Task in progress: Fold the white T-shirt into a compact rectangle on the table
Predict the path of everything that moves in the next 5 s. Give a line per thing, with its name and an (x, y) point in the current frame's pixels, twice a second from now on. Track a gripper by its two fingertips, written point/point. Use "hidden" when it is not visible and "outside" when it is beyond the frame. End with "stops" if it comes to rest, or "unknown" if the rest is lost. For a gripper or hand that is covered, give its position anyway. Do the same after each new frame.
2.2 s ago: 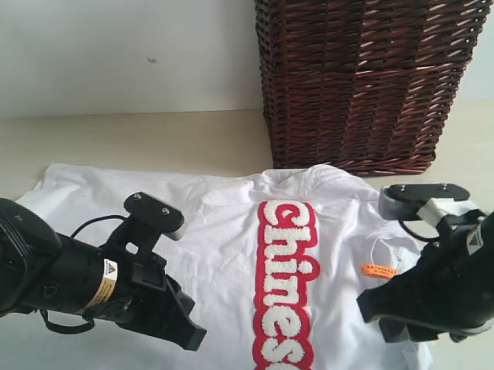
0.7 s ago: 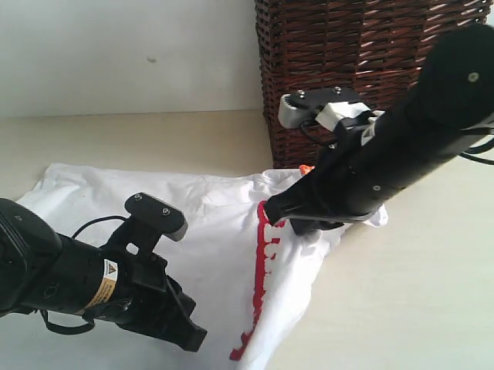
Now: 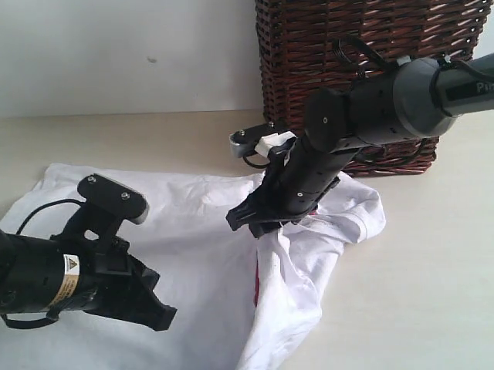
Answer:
white T-shirt: (182, 271) (184, 271) (184, 271) (184, 271) (184, 271) (186, 272) (202, 272) (224, 273) (224, 274) (201, 274) (201, 274)
robot's left gripper: (154, 287)/(155, 287) (138, 286)/(139, 286) (135, 283)/(136, 283) (135, 283)/(136, 283) (135, 283)/(136, 284) (135, 283)/(136, 284) (139, 287)/(139, 287) (139, 288)/(140, 288) (142, 291)/(142, 291) stops
robot's right gripper: (253, 234)/(279, 222) (295, 221)/(325, 209) (303, 191)/(337, 175) (299, 283)/(331, 265) (279, 294)/(307, 272) (284, 312)/(285, 310) (354, 251)/(355, 250) (422, 240)/(424, 239) (395, 242)/(397, 241) (300, 239)/(327, 229) (336, 281)/(369, 265)

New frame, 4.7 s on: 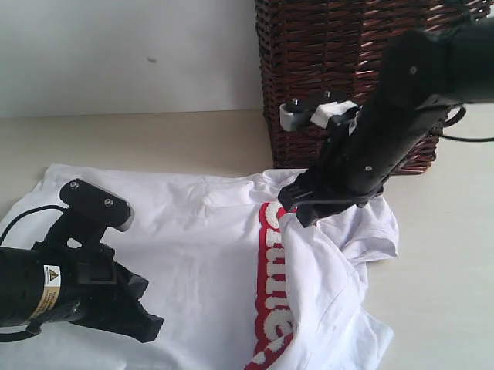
white T-shirt: (201, 274) (201, 274) (203, 275) (209, 276) (222, 278) (216, 277) stops
robot's right gripper: (299, 223)/(331, 209) (338, 323)/(372, 307) (350, 356)/(382, 341) outside outside (409, 297)/(410, 296) (311, 264)/(325, 258) (327, 257)/(350, 246) (378, 358)/(406, 349) (363, 340)/(402, 332) (369, 347)/(386, 342)

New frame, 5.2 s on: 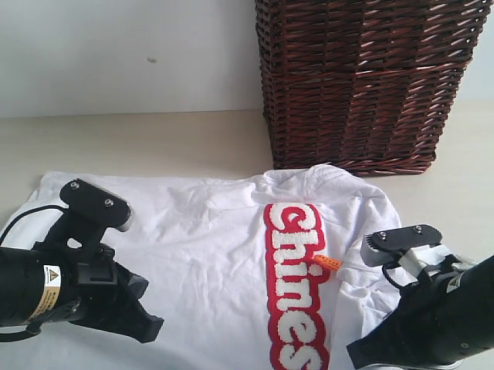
white T-shirt: (214, 277) (214, 277) (214, 277) (212, 277) (212, 277) (217, 278) (222, 279) (225, 280) (224, 280) (227, 280) (229, 281)
robot's right gripper: (378, 353)/(378, 352) (377, 366)/(381, 365) outside outside outside (453, 307)/(455, 306) outside outside outside outside outside

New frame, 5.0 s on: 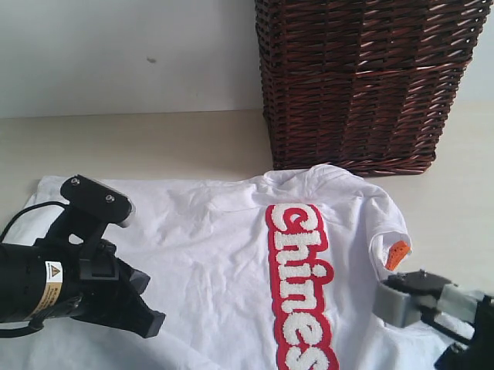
white T-shirt: (229, 281) (232, 281) (237, 281) (241, 281) stops
robot's left gripper: (144, 288)/(145, 288) (143, 286)/(143, 287) (138, 335)/(139, 335) outside (64, 160)/(64, 161) outside outside (33, 354)/(34, 355) (120, 298)/(121, 299) (125, 300)/(126, 300) (125, 301)/(126, 302)
robot's right gripper: outside (359, 290)/(360, 290) (395, 277)/(396, 277) (434, 255)/(434, 255) (430, 247)/(431, 247) (429, 247)/(429, 247) (429, 247)/(429, 247) (429, 243)/(429, 243) (398, 184)/(416, 182) (354, 178)/(385, 164) (340, 183)/(349, 177)

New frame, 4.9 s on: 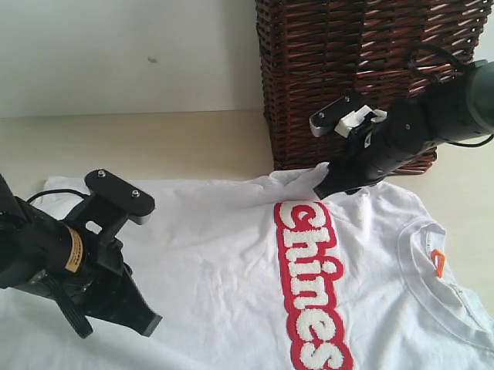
white T-shirt: (241, 281) (243, 281) (244, 282) (245, 284) (245, 285) (245, 287) (244, 287) (244, 287) (244, 287) (245, 284) (256, 276)
robot's left gripper: (126, 300)/(127, 300) (133, 299)/(134, 299) (142, 301)/(142, 301) (148, 295)/(149, 295) (145, 297)/(146, 298) stops
robot's right gripper: (334, 186)/(354, 172) (350, 170)/(352, 169) (338, 207)/(339, 204) (329, 241)/(336, 222) (340, 177)/(361, 156) (348, 220)/(368, 206) (343, 219)/(344, 218) (341, 155)/(341, 155) (323, 225)/(340, 210) (356, 192)/(357, 192) (409, 153)/(409, 153)

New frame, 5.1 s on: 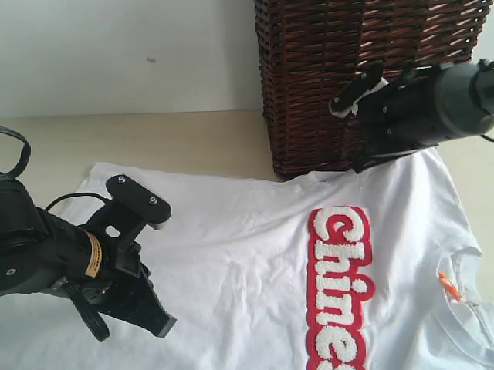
white T-shirt: (261, 274) (259, 274) (259, 274) (259, 274) (259, 274) (259, 274) (260, 274) (275, 272) (295, 271) stops
robot's left gripper: (144, 297)/(145, 297) (144, 297)/(145, 298) (149, 292)/(149, 292) (141, 297)/(142, 297) (139, 299)/(139, 299) (138, 299)/(139, 299) (139, 298)/(139, 299) (157, 284)/(157, 285) (172, 259)/(172, 260) (204, 207)/(195, 294) (125, 208)/(116, 293)
robot's right gripper: (406, 135)/(406, 135) (403, 148)/(420, 132) (375, 211)/(390, 199) (367, 185)/(396, 146) (454, 279)/(434, 212) (489, 333)/(464, 264) (473, 335)/(452, 268) outside/(487, 262) outside stops

